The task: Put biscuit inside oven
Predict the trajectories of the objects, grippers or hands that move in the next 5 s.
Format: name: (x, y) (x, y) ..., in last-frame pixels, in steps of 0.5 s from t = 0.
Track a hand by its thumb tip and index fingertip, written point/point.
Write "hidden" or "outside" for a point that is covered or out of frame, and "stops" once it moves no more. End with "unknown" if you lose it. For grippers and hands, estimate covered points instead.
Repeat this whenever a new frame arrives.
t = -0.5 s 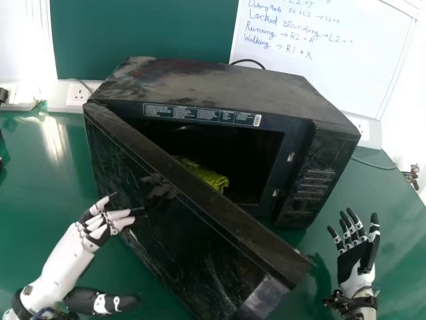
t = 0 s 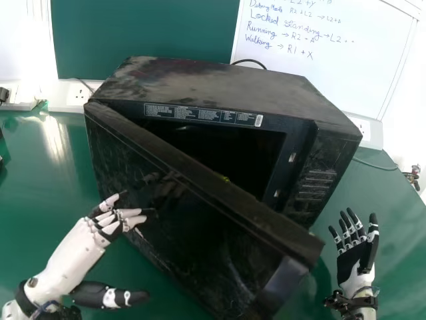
black microwave door: (194, 211) (198, 201) (202, 191) (201, 183) (199, 175) (197, 168) (199, 166) (201, 166) (196, 167) stops
left robot hand: (148, 296)/(157, 215) (157, 285)/(163, 212) (165, 274)/(169, 209) (168, 268)/(172, 206) (170, 263)/(173, 202) (172, 258)/(175, 199) (172, 256)/(175, 198) (170, 254)/(175, 197) (130, 268)/(149, 213) (90, 253)/(130, 208) (22, 231)/(70, 199)

